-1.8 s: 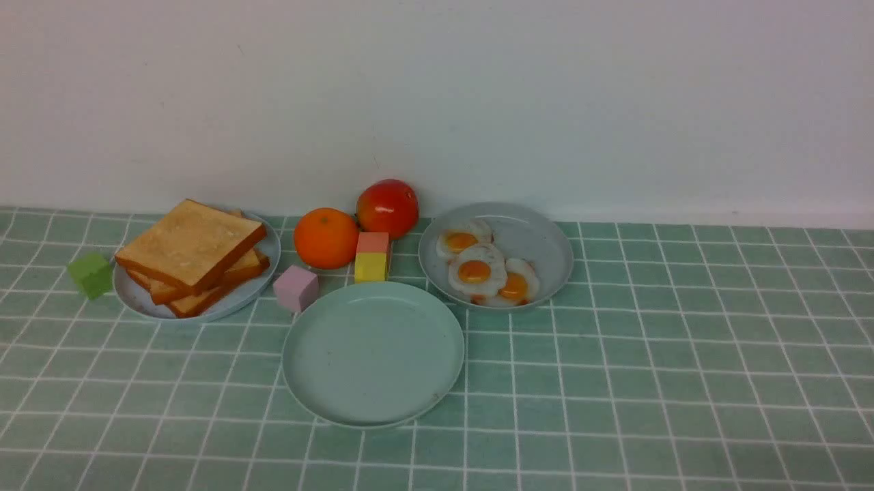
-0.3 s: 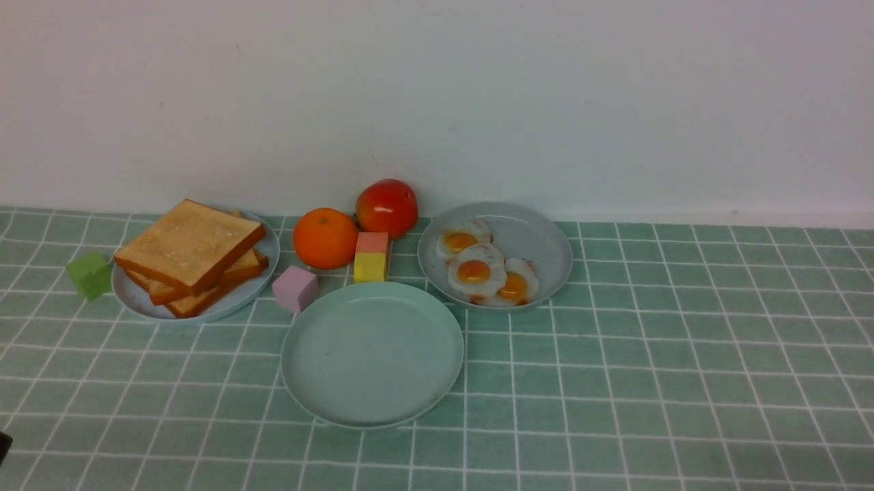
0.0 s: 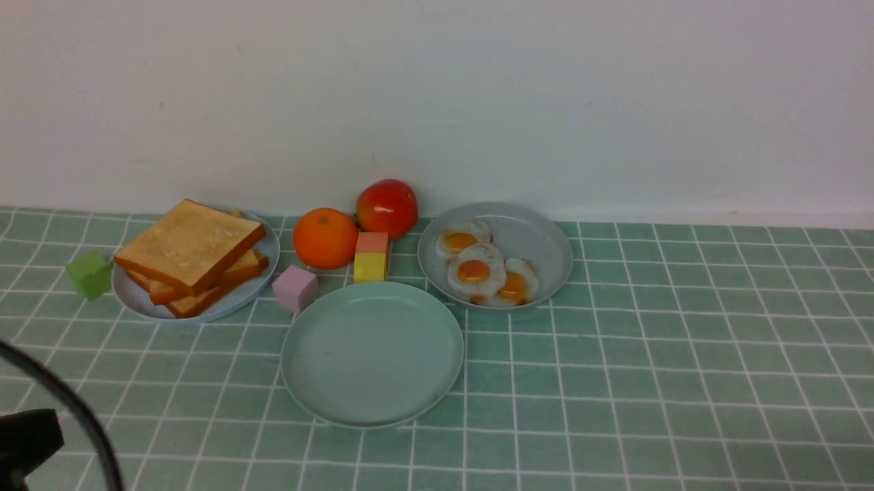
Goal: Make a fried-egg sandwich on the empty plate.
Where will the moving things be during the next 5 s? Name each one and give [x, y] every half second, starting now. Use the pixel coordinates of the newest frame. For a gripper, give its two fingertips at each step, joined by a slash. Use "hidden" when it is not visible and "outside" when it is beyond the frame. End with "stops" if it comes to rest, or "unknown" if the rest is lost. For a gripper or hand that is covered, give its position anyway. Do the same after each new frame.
toast slice: [190, 245] [190, 245] [190, 245] [190, 247] [189, 240] [239, 232] [358, 314] [377, 357] stops
robot's left gripper: [35, 428]/[35, 428] [155, 322]/[155, 322] [193, 240]/[193, 240] [198, 245]/[223, 259] [212, 264]/[219, 268] [247, 199]/[255, 203] [384, 351]/[389, 359] [364, 310]/[407, 358] [136, 253]/[136, 253] [63, 378]/[63, 378] [63, 375]/[63, 375]
robot's right gripper: outside outside outside outside outside outside outside [863, 397]/outside [619, 276]/[639, 275] [507, 242]/[529, 243] [489, 246]/[513, 245]

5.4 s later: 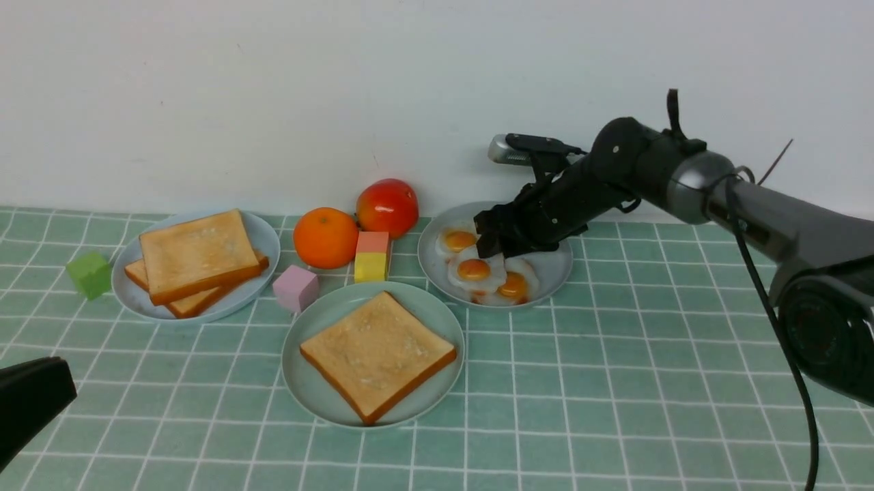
fried egg: [477, 270] [474, 271] [472, 243] [374, 336] [374, 348] stops
toast slice: [199, 256] [199, 256] [199, 256] [199, 256] [199, 256] [199, 256] [199, 256] [199, 256] [191, 257] [213, 243] [321, 296]
robot's left gripper: [61, 377]/[61, 377] [52, 387]/[52, 387] [12, 378]/[12, 378] [7, 383]/[7, 383] [23, 407]/[26, 407] [253, 413]/[253, 413] [238, 261]/[238, 261] [184, 256]/[197, 274] [189, 271]/[201, 287] [189, 222]/[189, 222] [369, 336]/[369, 336]
robot's right gripper: [481, 250]/[505, 250] [485, 250]/[494, 251] [478, 205]/[483, 204] [383, 295]/[389, 294] [383, 302]/[422, 300] [640, 196]/[641, 195] [820, 302]/[823, 301] [856, 302]/[859, 301] [843, 286]/[846, 285] [838, 294]/[843, 292] [842, 324]/[848, 322]

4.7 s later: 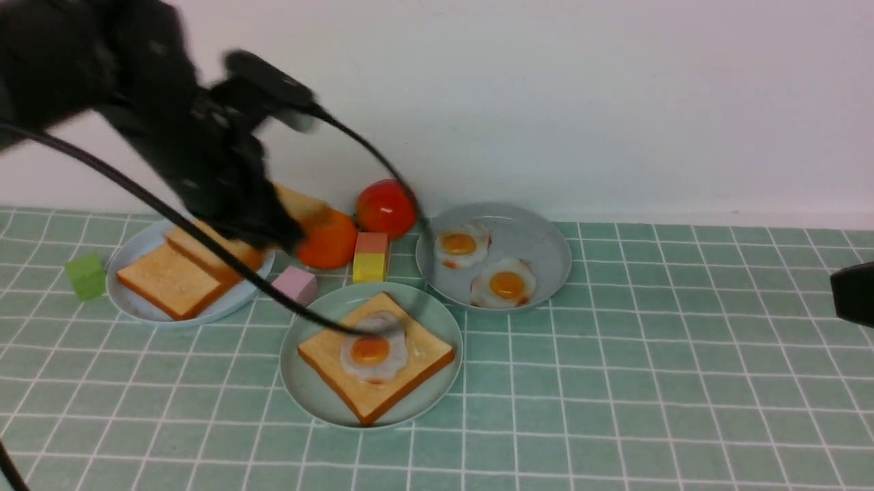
toast slice: [249, 229] [369, 341] stops
robot's left gripper: [263, 236]/[263, 236] [388, 347]/[388, 347] [377, 353]/[403, 378] [342, 254]/[342, 254] [117, 434]/[117, 434] [135, 482]/[135, 482] outside outside outside outside outside
robot's right gripper: [838, 295]/[843, 293] [861, 349]/[867, 346] outside outside outside outside outside outside outside stops

